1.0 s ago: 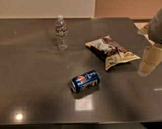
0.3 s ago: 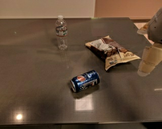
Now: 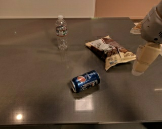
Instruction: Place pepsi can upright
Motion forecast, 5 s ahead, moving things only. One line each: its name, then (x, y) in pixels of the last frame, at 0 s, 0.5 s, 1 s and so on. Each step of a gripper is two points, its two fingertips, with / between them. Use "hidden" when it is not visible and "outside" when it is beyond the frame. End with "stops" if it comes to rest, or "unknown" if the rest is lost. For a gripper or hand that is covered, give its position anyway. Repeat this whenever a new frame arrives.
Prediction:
blue Pepsi can: (85, 81) (85, 81) (85, 81) (85, 81) (85, 81) (85, 81) (85, 81) (85, 81) (85, 82) (86, 74) (84, 68)
robot gripper: (136, 74)/(132, 32) (127, 75)/(121, 33) (118, 79)/(110, 37) (108, 88)/(98, 45) (98, 97)/(86, 54) (93, 98)/(82, 60) (89, 99)/(79, 66) (85, 98)/(77, 71) (82, 93)/(78, 76) (83, 84)/(79, 69) (79, 75)/(76, 61)

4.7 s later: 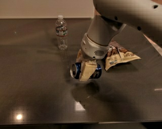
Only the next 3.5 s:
blue Pepsi can: (86, 71) (83, 66) (80, 66) (77, 67) (75, 67) (74, 66) stops
robot gripper: (82, 80)/(78, 65) (77, 73)/(75, 59) (72, 71)/(72, 57) (68, 70)/(69, 58) (66, 69)/(68, 57) (66, 68)/(68, 57) (67, 68)/(69, 58) (67, 68)/(70, 58)

